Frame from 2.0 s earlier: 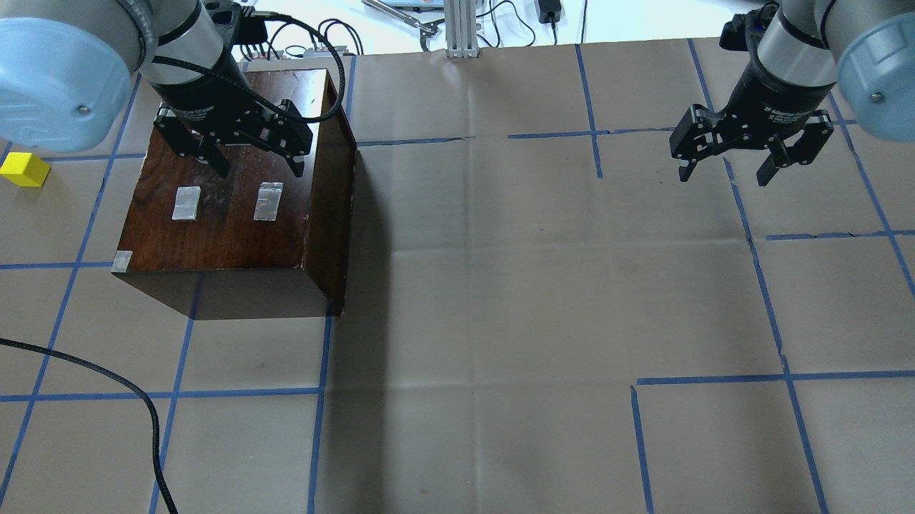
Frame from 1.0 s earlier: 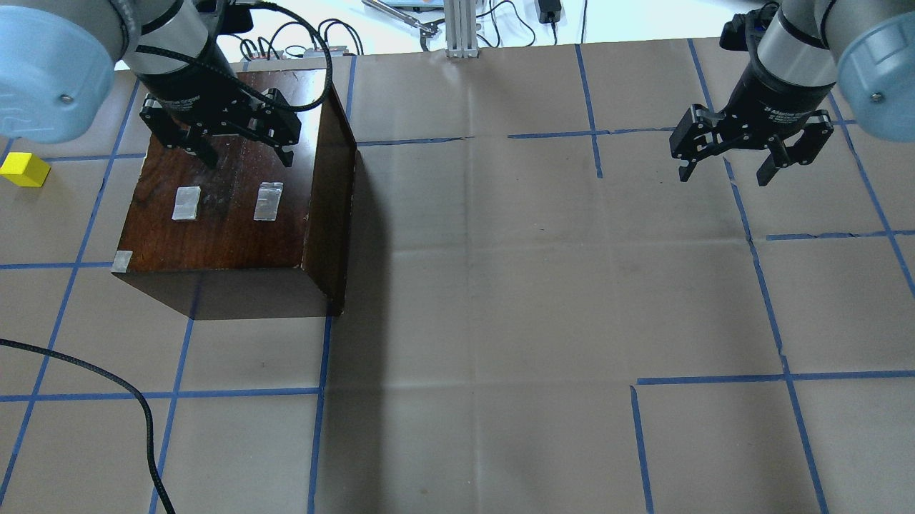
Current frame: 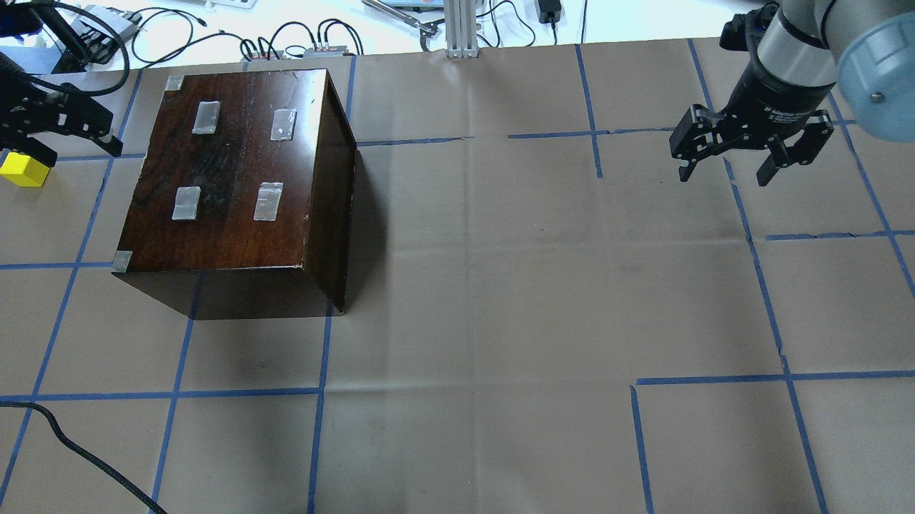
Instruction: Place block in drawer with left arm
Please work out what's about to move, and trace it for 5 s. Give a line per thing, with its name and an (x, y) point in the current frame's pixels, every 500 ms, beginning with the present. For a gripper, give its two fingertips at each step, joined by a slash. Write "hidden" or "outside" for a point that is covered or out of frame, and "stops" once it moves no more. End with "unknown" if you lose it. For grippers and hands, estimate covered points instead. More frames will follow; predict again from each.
robot's left gripper: (60, 162)/(121, 152) (27, 172)/(80, 161) (38, 170)/(83, 156) (55, 177)/(96, 161) (90, 185)/(127, 172) (102, 189)/(137, 177) (111, 193)/(146, 182) (120, 196)/(154, 185) (120, 196)/(154, 185) (106, 195)/(142, 186) (97, 193)/(134, 185)

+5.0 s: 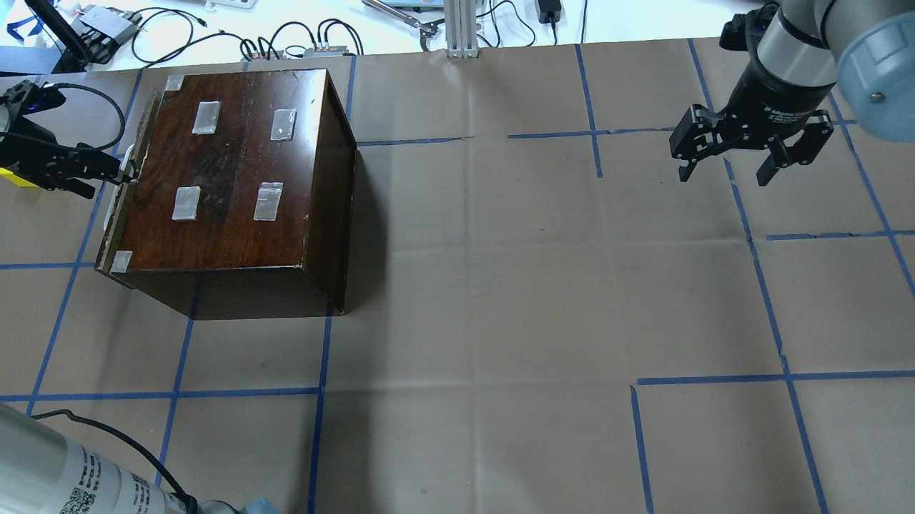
light wooden drawer: (196, 188) (182, 190) (170, 191) (158, 193) (146, 194) (137, 196) stops
robot's left gripper: (96, 193)/(133, 186) (79, 198)/(117, 192) (64, 200)/(103, 195) (46, 203)/(87, 198) (30, 204)/(72, 200) (15, 206)/(59, 203) outside/(26, 184) outside/(1, 159) outside outside outside

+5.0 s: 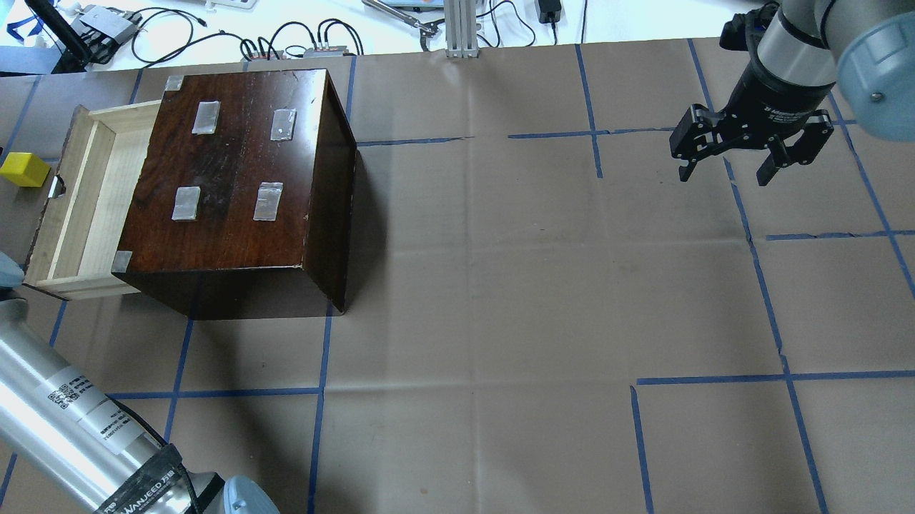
yellow block: (24, 168) (24, 168) (22, 168) (18, 165) (10, 160) hidden hidden (0, 164) (34, 164) (82, 164) (113, 168)
robot's left gripper: outside outside/(18, 165) outside/(32, 173) (12, 176)/(33, 176) outside/(10, 164) outside outside outside (29, 167)/(60, 165) (84, 164)/(115, 161) (107, 180)/(137, 177)

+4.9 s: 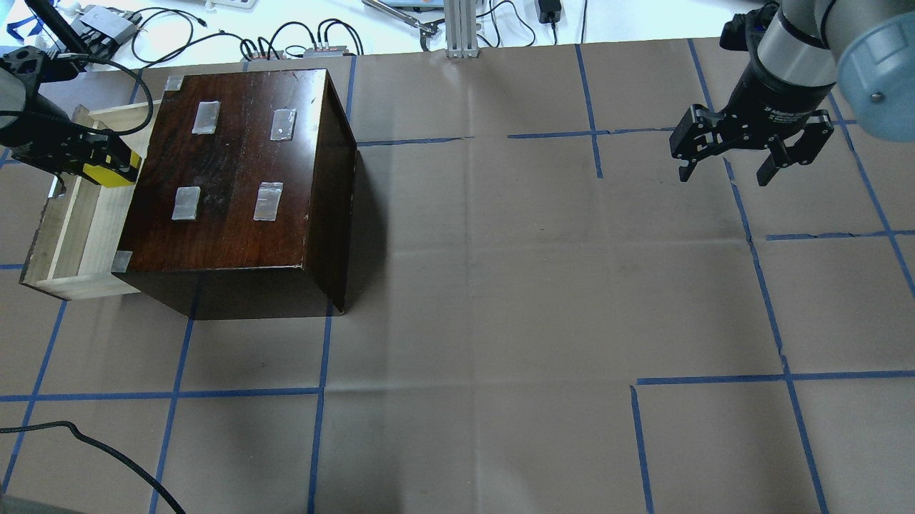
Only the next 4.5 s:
yellow block: (112, 167) (118, 179) (122, 194) stops
robot's left gripper: (104, 179)/(134, 175) (97, 177)/(138, 173) (67, 161)/(123, 156) (55, 160)/(117, 148) (125, 158)/(189, 140) (203, 179)/(271, 164) (228, 194)/(297, 186) (223, 205)/(290, 203) stops

